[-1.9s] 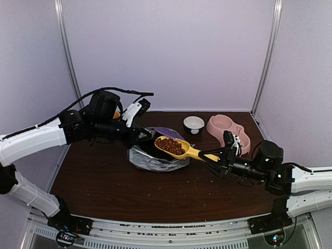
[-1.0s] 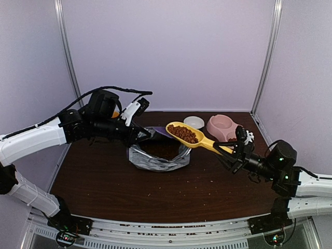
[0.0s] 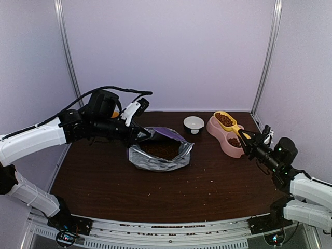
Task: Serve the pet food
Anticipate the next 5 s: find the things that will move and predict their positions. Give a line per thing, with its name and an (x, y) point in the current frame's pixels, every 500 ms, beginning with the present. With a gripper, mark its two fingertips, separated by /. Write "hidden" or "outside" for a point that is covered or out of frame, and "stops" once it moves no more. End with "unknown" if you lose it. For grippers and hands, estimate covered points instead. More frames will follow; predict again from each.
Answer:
yellow plastic scoop: (229, 123) (227, 124) (225, 121) (228, 122) (230, 126) (232, 125) (234, 124) (235, 122) (235, 121) (234, 119) (233, 118)
right gripper: (238, 132)/(242, 130) (234, 131)/(238, 129) (231, 127)/(234, 125) (233, 129)/(236, 126) (234, 131)/(237, 128) (235, 128)/(238, 125) (237, 126)/(239, 123) (237, 123)/(239, 120) (237, 121)/(239, 118) (236, 120)/(238, 117) (235, 119)/(236, 116)

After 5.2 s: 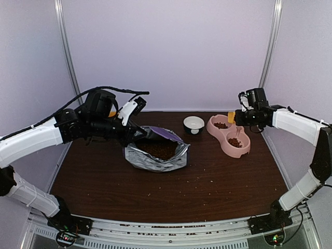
yellow plastic scoop: (233, 117) (228, 118) (212, 132) (189, 145) (176, 149) (175, 150) hidden (164, 162) (162, 163) (164, 163) (173, 160)
silver and purple pet food bag: (156, 149) (156, 149) (156, 150) (156, 150) (156, 150) (158, 152) (161, 156) (165, 157) (166, 157) (166, 156) (165, 154)
left gripper: (147, 133)/(145, 136) (147, 133)/(145, 136) (147, 134)/(145, 137) (147, 135)/(145, 137) (147, 135)/(145, 137) (151, 139)/(149, 141) (158, 145)/(156, 148) (163, 152)/(161, 155) (165, 156)/(163, 158) (164, 154)/(162, 156) (160, 147)/(158, 150)
right gripper: (234, 119)/(235, 115) (233, 121)/(235, 118) (225, 138)/(227, 135) (209, 151)/(210, 148) (196, 155)/(197, 151) (182, 155)/(184, 151) (177, 161)/(178, 157) (172, 166)/(173, 163) (167, 169)/(168, 166) (172, 168)/(173, 164) (188, 166)/(189, 162)

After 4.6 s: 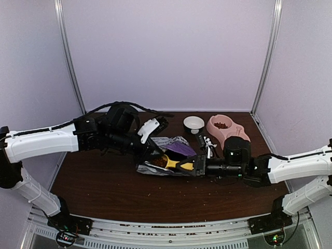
yellow plastic scoop: (167, 162) (176, 159) (180, 152) (183, 146) (194, 132) (224, 127) (241, 128) (243, 135) (247, 137) (248, 138) (250, 139)
silver and purple pet food bag: (166, 156) (165, 154) (160, 151) (159, 150) (159, 149) (159, 149) (157, 149) (156, 150) stops
left gripper: (163, 153)/(161, 155) (159, 145)/(156, 148) (154, 139)/(152, 141) (152, 136)/(150, 139) (150, 135)/(148, 137) (150, 135)/(148, 137) (149, 135)/(147, 137) (148, 135)/(146, 137) stops
right gripper: (176, 167)/(177, 163) (192, 166)/(193, 161) (199, 160)/(201, 156) (205, 155)/(207, 151) (215, 144)/(217, 140) (235, 137)/(239, 135) (248, 137)/(252, 135) (249, 142)/(253, 139) (251, 143)/(254, 139) stops

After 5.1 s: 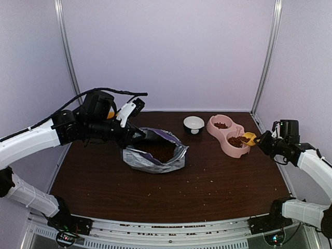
yellow plastic scoop: (251, 139) (252, 135) (252, 136) (232, 136) (207, 136) (179, 138) (171, 148) (166, 150) hidden (143, 155) (152, 149)
left gripper: (145, 135)/(143, 137) (145, 135)/(143, 137) (145, 135)/(143, 137) (144, 134)/(142, 137) (144, 133)/(142, 136) (143, 133)/(141, 135) (145, 136)/(142, 138) (148, 141)/(146, 144) (148, 143)/(146, 145) (148, 144)/(146, 147) (145, 138)/(142, 141)
right gripper: (254, 141)/(256, 138) (255, 137)/(257, 134) (255, 138)/(256, 135) (240, 140)/(242, 136) (223, 141)/(224, 138) (196, 143)/(197, 140) (180, 150)/(181, 147) (164, 152)/(165, 148) (152, 155)/(153, 152) (147, 160)/(148, 156) (163, 153)/(164, 150)

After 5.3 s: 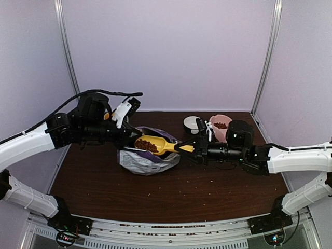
yellow plastic scoop: (158, 145) (166, 144) (172, 142) (184, 135) (215, 122) (238, 127) (245, 134) (247, 138) (249, 138) stops
right gripper: (174, 149)/(175, 145) (183, 148)/(185, 144) (192, 146)/(193, 142) (206, 141)/(208, 137) (230, 132)/(233, 129) (247, 135)/(250, 132) (251, 139)/(254, 136) (252, 141)/(255, 138) (253, 141)/(256, 138) stops

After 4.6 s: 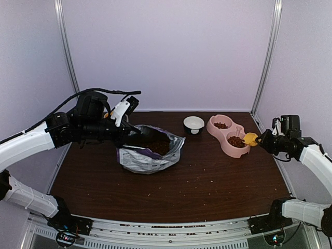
yellow plastic scoop: (251, 139) (250, 137) (249, 134) (246, 137) (231, 157) (228, 159) (229, 160) (230, 161) (230, 162) (230, 166) (230, 168)
right gripper: (255, 141)/(257, 137) (254, 139)/(256, 135) (253, 137)/(254, 134) (252, 142)/(253, 138) (239, 161)/(241, 158) (235, 164)/(238, 161) (235, 167)/(239, 163) (235, 169)/(240, 165) (235, 171)/(241, 167) (236, 170)/(241, 165) (237, 168)/(242, 162)

